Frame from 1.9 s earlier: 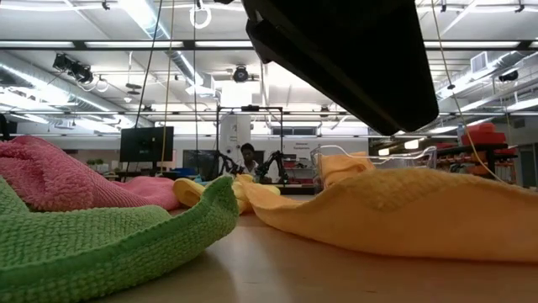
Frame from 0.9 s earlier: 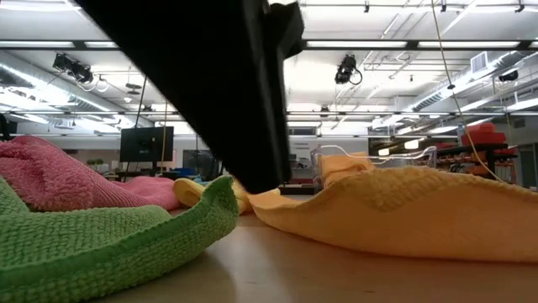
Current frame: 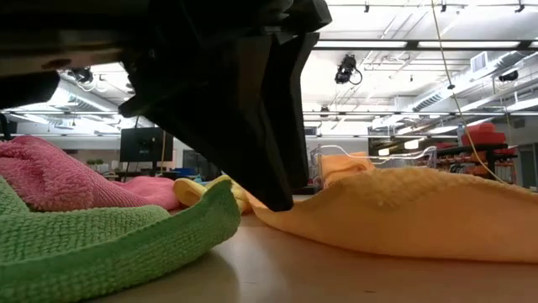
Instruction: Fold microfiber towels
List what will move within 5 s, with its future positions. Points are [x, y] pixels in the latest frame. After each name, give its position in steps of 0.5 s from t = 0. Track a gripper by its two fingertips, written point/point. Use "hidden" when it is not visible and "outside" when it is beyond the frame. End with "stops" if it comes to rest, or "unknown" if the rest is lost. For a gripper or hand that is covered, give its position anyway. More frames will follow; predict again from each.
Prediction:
orange microfiber towel: [412, 215] [412, 213] [413, 212] [417, 212] [412, 217] [413, 217] [424, 208] [435, 173] [418, 202] [416, 191] [407, 161]
robot's left gripper: [299, 187]/[282, 208] [299, 196]/[283, 217] [292, 210]/[291, 211] [279, 218]/[267, 232] [204, 162]/[168, 183] [179, 161]/[155, 175] [204, 153]/[188, 167] [237, 162]/[215, 188] [242, 172]/[214, 205] [234, 190]/[210, 220] [223, 209]/[216, 219]
robot's right gripper: outside outside outside outside outside/[468, 111] [429, 209]/[356, 166] [424, 213]/[419, 210] outside outside stops

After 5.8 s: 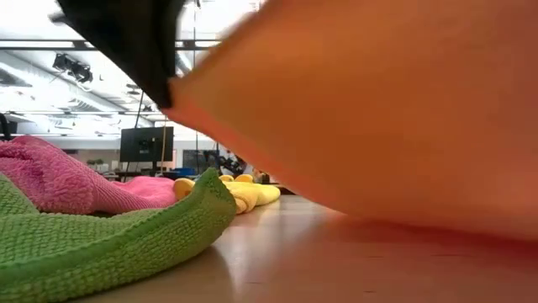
orange microfiber towel: [393, 114] [351, 112] [367, 136] [414, 165] [427, 193] [424, 211] [422, 217] stops
robot's left gripper: [167, 109]/[165, 110] [108, 32]/[107, 32] [172, 25]/[171, 25] [289, 67]/[289, 68] [328, 140]/[328, 141] [358, 169]/[358, 170] [385, 187]/[385, 190] [392, 179]/[394, 182] [388, 173]/[399, 187] [401, 159]/[411, 173] [468, 153]/[490, 163]

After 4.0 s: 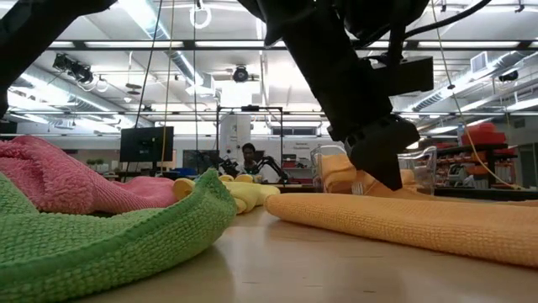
orange microfiber towel: [422, 220] [422, 220] [422, 220] [422, 220] [422, 220] [422, 220] [432, 221] [442, 222] stops
robot's left gripper: [388, 173]/[399, 187] [401, 159]/[411, 173] [468, 153]/[490, 163] [496, 146]/[535, 154] [492, 149]/[527, 158] [498, 148]/outside outside outside [518, 108]/outside outside outside

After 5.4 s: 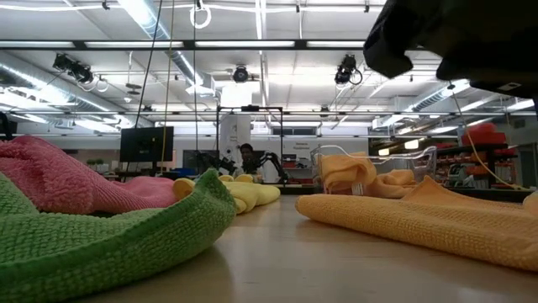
orange microfiber towel: [446, 223] [446, 223] [446, 223] [446, 219] [456, 214] [453, 213] [441, 214] [439, 217] [439, 219] stops
robot's left gripper: outside outside outside outside [534, 161]/outside [429, 205]/[434, 207] [390, 205]/[426, 224] [377, 140]/[434, 141] [426, 122]/[468, 125] [349, 192]/[363, 199] [346, 195]/[356, 201]
robot's right gripper: outside outside outside outside outside outside outside/[511, 149] outside outside outside outside/[509, 202]

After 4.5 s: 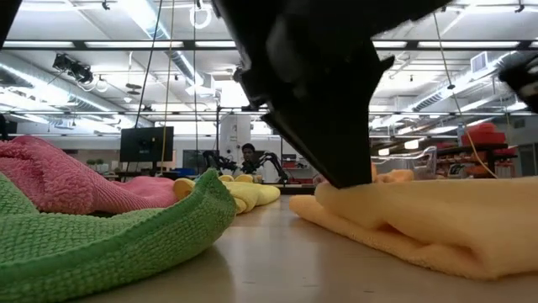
orange microfiber towel: [440, 222] [439, 223] [439, 223] [435, 224] [428, 225] [431, 228] stops
robot's left gripper: [349, 192]/[363, 199] [346, 195]/[356, 201] [353, 155]/[362, 158] [391, 199]/[403, 208] [376, 226]/[387, 235] [386, 226]/[396, 236] stops
robot's right gripper: outside outside/[509, 202] outside/[517, 173] outside/[524, 140] outside/[502, 193] outside/[496, 150] [473, 228]/[452, 218] [464, 158]/[446, 158] [474, 191]/[459, 187] [481, 208]/[472, 204] [475, 204]/[474, 204]

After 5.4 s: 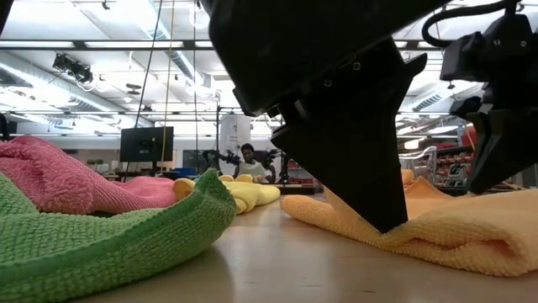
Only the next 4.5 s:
robot's left gripper: [388, 223]/[398, 233] [388, 224]/[397, 232] [387, 223]/[398, 234] [387, 203]/[406, 216] [358, 181]/[366, 189] [330, 217]/[336, 227] [334, 172]/[340, 176] [301, 173]/[303, 180] [317, 213]/[321, 223] [329, 217]/[331, 223]
robot's right gripper: [476, 191]/[476, 191] [466, 182]/[465, 182] [475, 175]/[462, 169] [493, 138]/[471, 136] [503, 113]/[476, 116] [511, 115]/[483, 118] [524, 108]/[492, 113] [517, 148]/[489, 147] [518, 154]/[491, 152] [518, 154]/[491, 152]

